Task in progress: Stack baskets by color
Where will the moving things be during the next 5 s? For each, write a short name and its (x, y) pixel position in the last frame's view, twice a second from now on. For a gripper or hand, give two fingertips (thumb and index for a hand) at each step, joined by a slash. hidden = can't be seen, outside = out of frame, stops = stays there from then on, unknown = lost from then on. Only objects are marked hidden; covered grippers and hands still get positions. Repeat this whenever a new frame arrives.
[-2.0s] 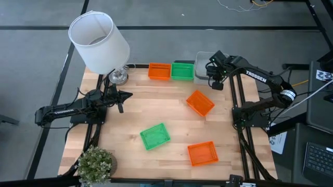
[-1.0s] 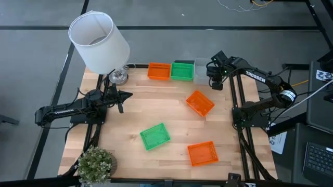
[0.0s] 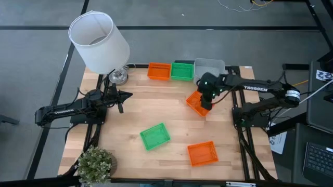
orange plastic basket: (200, 103) (191, 98) (182, 93) (179, 93) (170, 93) (159, 93) (159, 93) (159, 93) (159, 93) (159, 93) (159, 83)
robot's left gripper: (132, 93)/(132, 93) (132, 93)/(132, 93) (132, 93)/(132, 93) (132, 93)/(132, 93) (132, 93)/(132, 93) (132, 92)/(132, 92) (148, 91)/(148, 91) (161, 88)/(161, 89) (160, 94)/(160, 99) (159, 97)/(159, 102) (159, 96)/(159, 96)
robot's right gripper: (200, 101)/(201, 98) (190, 103)/(191, 101) (172, 96)/(172, 93) (198, 101)/(199, 98) (175, 101)/(175, 98) (190, 89)/(192, 86) (200, 75)/(203, 73) (208, 72)/(211, 70) (210, 70)/(212, 68) (210, 74)/(212, 72) (210, 75)/(212, 73)

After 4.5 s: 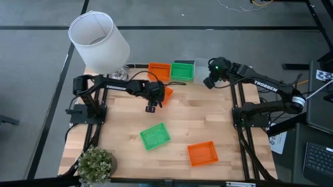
orange plastic basket: (159, 93) (159, 83) (159, 73) (159, 68) (159, 70) stops
robot's left gripper: (159, 97)/(159, 102) (159, 96)/(159, 96) (157, 76)/(157, 76) (160, 73)/(160, 73) (160, 74)/(160, 74) (160, 74)/(160, 75) (161, 70)/(161, 73) (162, 81)/(162, 84) (153, 112)/(153, 115) (152, 117)/(152, 120) (152, 117)/(152, 120)
robot's right gripper: (210, 74)/(212, 72) (210, 75)/(212, 73) (210, 75)/(212, 73) (209, 75)/(212, 73) (200, 89)/(201, 87) (203, 114)/(203, 112) (208, 129)/(208, 126) (208, 139)/(207, 136) (202, 142)/(202, 139) (202, 143)/(202, 140) (205, 147)/(205, 144)

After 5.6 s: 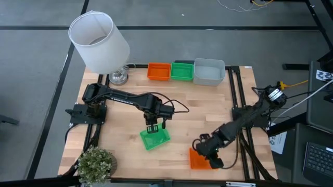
orange plastic basket: (204, 158) (195, 145) (187, 117) (173, 103) (168, 100) stops
green plastic basket: (155, 136) (155, 136) (155, 136) (155, 136) (155, 136) (160, 134) (180, 118) (189, 112) stops
robot's left gripper: (152, 117)/(152, 120) (151, 118)/(152, 121) (139, 120)/(139, 123) (142, 125)/(142, 128) (153, 128)/(153, 132) (156, 136)/(156, 139) (187, 115)/(187, 118) (170, 107)/(170, 111) (169, 103)/(170, 106) stops
robot's right gripper: (205, 159)/(204, 156) (194, 145)/(194, 142) (187, 121)/(187, 118) (164, 100)/(165, 98) (180, 95)/(181, 92) (206, 103)/(207, 100) (208, 103)/(208, 100) (218, 100)/(219, 97) stops

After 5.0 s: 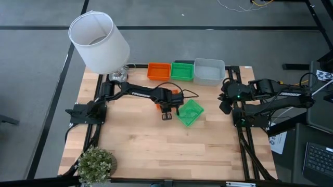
orange plastic basket: (168, 100) (163, 80) (159, 64) (158, 67) (158, 69) stops
robot's left gripper: (168, 106)/(168, 108) (161, 86)/(161, 86) (156, 71)/(156, 71) (155, 74)/(155, 74) (157, 75)/(157, 75) (156, 74)/(156, 76) (156, 72)/(156, 75) (161, 80)/(161, 83) (161, 76)/(161, 78) (162, 76)/(162, 79) (149, 88)/(149, 91)
robot's right gripper: (218, 99)/(219, 96) (218, 99)/(219, 96) (217, 97)/(219, 95) (217, 97)/(218, 95) (217, 97)/(218, 95) (217, 97)/(218, 95) (217, 97)/(218, 95) (217, 97)/(218, 95) (217, 98)/(218, 95) (217, 98)/(218, 95) (209, 109)/(210, 106)

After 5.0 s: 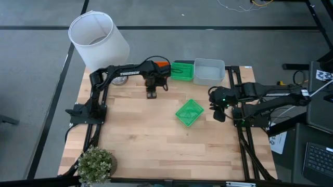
green plastic basket: (189, 112) (189, 112) (189, 112) (189, 112) (189, 112) (189, 112) (189, 112) (189, 111) (183, 96) (172, 58) (179, 65)
robot's left gripper: (151, 88)/(151, 90) (131, 95)/(132, 98) (134, 102)/(135, 104) (134, 99)/(134, 101) (133, 96)/(133, 98) stops
robot's right gripper: (210, 109)/(211, 106) (203, 109)/(203, 106) (199, 104)/(200, 101) (198, 102)/(198, 99) (195, 109)/(195, 106) (197, 120)/(196, 117) (197, 118)/(196, 115) (197, 120)/(196, 117) (188, 106)/(188, 106) (172, 66)/(172, 66) (181, 74)/(181, 74)

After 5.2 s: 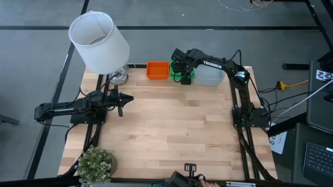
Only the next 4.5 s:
hand on the right: (202, 186)/(201, 179) (200, 185)/(198, 177) (199, 185)/(197, 176) (198, 185)/(196, 176) outside (200, 181)/(197, 170) (201, 181)/(198, 170) outside outside outside
robot's right gripper: (183, 75)/(183, 75) (183, 78)/(183, 78) (182, 75)/(182, 75) (182, 76)/(182, 74) (181, 76)/(181, 74) (178, 69)/(179, 66) (180, 72)/(181, 69) (179, 78)/(179, 76) (179, 75)/(179, 72) (179, 90)/(179, 88)

